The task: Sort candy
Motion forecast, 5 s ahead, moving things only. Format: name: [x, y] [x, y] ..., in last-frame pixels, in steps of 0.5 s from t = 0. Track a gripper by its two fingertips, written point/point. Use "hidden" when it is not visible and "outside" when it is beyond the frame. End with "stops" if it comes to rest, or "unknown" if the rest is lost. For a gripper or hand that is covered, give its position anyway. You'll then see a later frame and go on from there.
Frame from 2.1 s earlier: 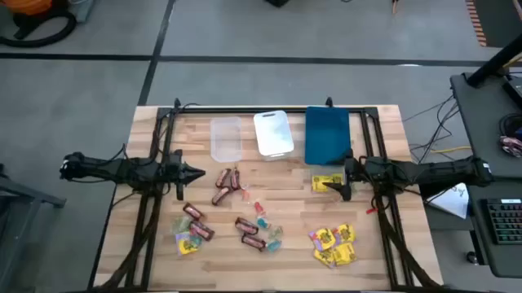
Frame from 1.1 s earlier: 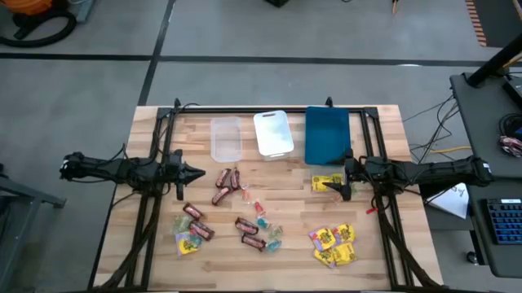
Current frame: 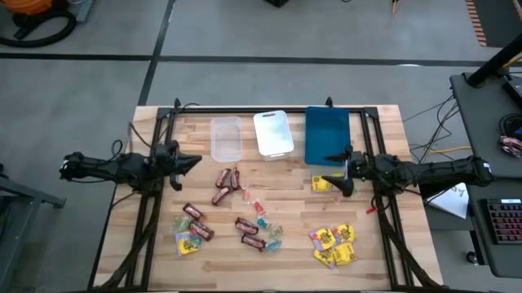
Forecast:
brown wrapped candy bar: [221, 195] [221, 195] [221, 195] [221, 195] [221, 195] [221, 195] [221, 195] [222, 196] [227, 186] [225, 142] [226, 139]
robot's left gripper: [202, 157]/[202, 157] [186, 132]/[186, 132] [205, 162]/[205, 162] [208, 181]/[208, 181] [217, 192]/[217, 192] [220, 196]/[221, 200] [214, 192]/[219, 201] [216, 196]/[217, 199] [224, 191]/[224, 192] [216, 138]/[217, 139] [221, 134]/[222, 135]
robot's right gripper: [320, 177]/[322, 159] [323, 152]/[332, 140] [325, 147]/[335, 137] [326, 145]/[335, 136] [328, 142]/[336, 134] [326, 146]/[333, 136] [324, 149]/[332, 139] [324, 149]/[332, 139] [325, 149]/[331, 139] [321, 151]/[327, 141] [318, 153]/[329, 143]

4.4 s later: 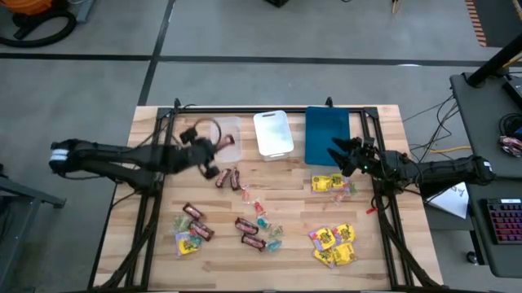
robot's left gripper: [217, 145]/[218, 146] [220, 133]/[221, 134] [220, 137]/[220, 138] [218, 135]/[220, 139] [222, 133]/[225, 138] [237, 153]/[238, 157] [235, 169]/[236, 173] stops
robot's right gripper: [323, 151]/[328, 141] [317, 152]/[328, 142] [318, 159]/[331, 149] [316, 161]/[329, 151] [315, 164]/[328, 154] [314, 169]/[326, 162] [308, 190]/[323, 182] [312, 194]/[328, 183] [311, 194]/[327, 183] [310, 194]/[326, 184] [311, 193]/[322, 187]

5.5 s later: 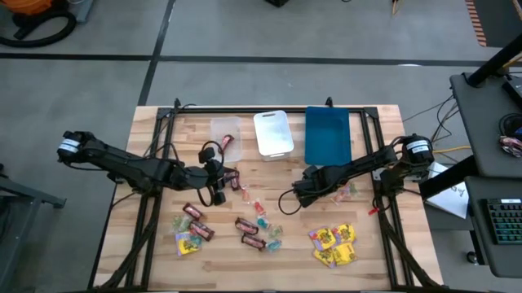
robot's left gripper: [235, 171]/[236, 175] [236, 171]/[237, 175] [237, 170]/[238, 174] [237, 170]/[238, 174] [234, 171]/[235, 175] [234, 172]/[235, 175] [224, 190]/[225, 193] [221, 208]/[221, 212] [234, 218]/[235, 222] [238, 223]/[239, 228] [242, 219]/[241, 234]
robot's right gripper: [313, 192]/[319, 188] [310, 189]/[311, 189] [305, 170]/[305, 170] [320, 135]/[320, 135] [322, 133]/[323, 133] [321, 133]/[324, 132] [317, 141]/[320, 139] [312, 184]/[314, 181] [320, 216]/[321, 212] [320, 225]/[321, 221] [313, 229]/[313, 225]

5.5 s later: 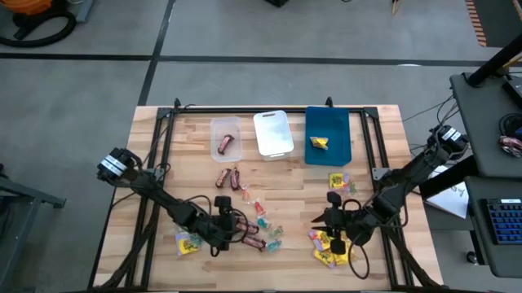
brown wrapped candy bar: [246, 225] [246, 220] [242, 206] [237, 170] [229, 136] [225, 128] stops
robot's left gripper: [242, 216]/[241, 229] [241, 220]/[241, 224] [239, 217]/[239, 219] [229, 166]/[230, 168] [220, 135]/[221, 136] [220, 125]/[221, 126] [217, 122]/[220, 128] [223, 143]/[225, 148] [232, 172]/[232, 178] [234, 169]/[234, 175] [235, 158]/[235, 165]
robot's right gripper: [312, 228]/[312, 224] [312, 228]/[312, 224] [312, 228]/[312, 224] [308, 222]/[308, 219] [308, 221]/[308, 219] [308, 221]/[308, 219] [307, 220]/[308, 217] [312, 226]/[312, 225] [344, 205]/[345, 204] [336, 196]/[344, 192] [336, 194]/[346, 193]

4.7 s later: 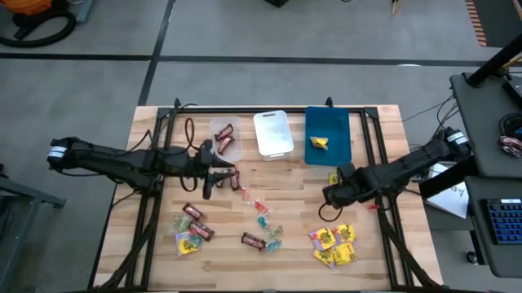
small red wrapped candy: hidden hidden hidden hidden hidden hidden [290, 141] [285, 133] [275, 131] hidden hidden
robot's left gripper: [234, 166]/[235, 173] [234, 154]/[235, 161] [233, 154]/[235, 162] [235, 156]/[237, 163] [239, 159]/[240, 166] [240, 170]/[240, 177] [231, 201]/[231, 208] [222, 217]/[222, 223] [207, 217]/[207, 224] [205, 219]/[205, 232] [207, 227]/[206, 240]
robot's right gripper: [337, 192]/[347, 188] [335, 195]/[346, 195] [335, 197]/[344, 197] [336, 198]/[337, 198] [323, 199]/[323, 199] [298, 177]/[298, 177] [292, 145]/[292, 145] [288, 132]/[288, 132] [275, 130]/[275, 130] [272, 132]/[275, 129] [273, 137]/[279, 132]

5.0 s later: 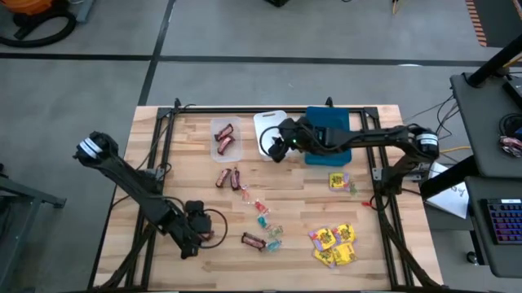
brown wrapped candy bar: [201, 230] hidden hidden hidden hidden [230, 151] hidden hidden hidden hidden [228, 149]
robot's left gripper: [207, 227]/[206, 240] [209, 228]/[208, 241] [211, 232]/[210, 236] [230, 207]/[229, 210] [230, 143]/[230, 145] [227, 134]/[228, 142] [238, 142]/[240, 149] [249, 163]/[249, 172] [248, 171]/[248, 181] [248, 173]/[248, 183] [248, 175]/[249, 185]
robot's right gripper: [273, 137]/[279, 132] [272, 151]/[277, 144] [275, 168]/[279, 161] [295, 195]/[298, 187] [301, 202]/[305, 195] [302, 206]/[306, 200] [314, 220]/[319, 216] [331, 239]/[334, 234] [328, 239]/[328, 228] [324, 239]/[325, 227] [316, 233]/[316, 229]

